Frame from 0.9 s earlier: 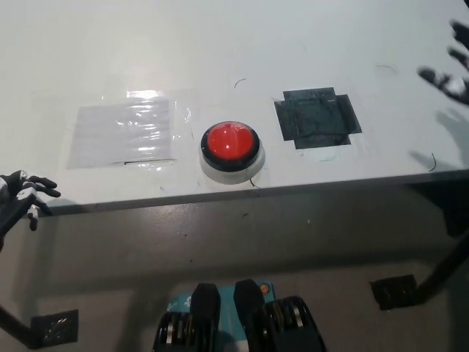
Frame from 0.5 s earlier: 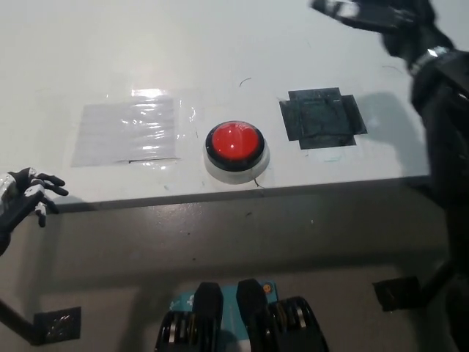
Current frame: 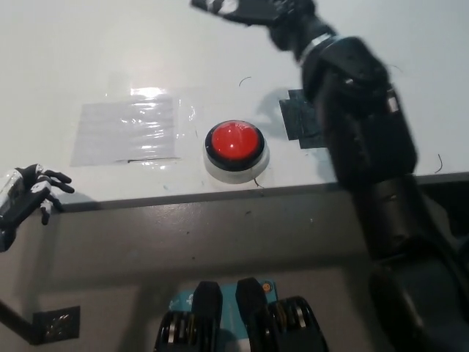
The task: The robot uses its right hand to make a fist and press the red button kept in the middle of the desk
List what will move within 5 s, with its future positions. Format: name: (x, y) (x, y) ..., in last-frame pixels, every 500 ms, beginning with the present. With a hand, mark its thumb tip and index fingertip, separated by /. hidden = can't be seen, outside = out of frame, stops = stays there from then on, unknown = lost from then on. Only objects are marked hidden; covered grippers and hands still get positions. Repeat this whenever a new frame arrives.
left hand: (62, 210)/(73, 191) (64, 204)/(78, 184) (66, 197)/(79, 177) (67, 189)/(79, 170) (65, 183)/(77, 164) (63, 186)/(75, 167) (62, 197)/(74, 179) (59, 202)/(73, 181) (54, 205)/(66, 186) stops
right hand: (192, 2)/(220, 0) (169, 78)/(204, 72) (191, 109)/(221, 106) (204, 129)/(234, 127) (207, 132)/(236, 130) (210, 126)/(234, 125) (210, 87)/(237, 84) (267, 38)/(287, 37) (394, 74)/(408, 70) (456, 127)/(468, 113) (452, 150)/(465, 141)

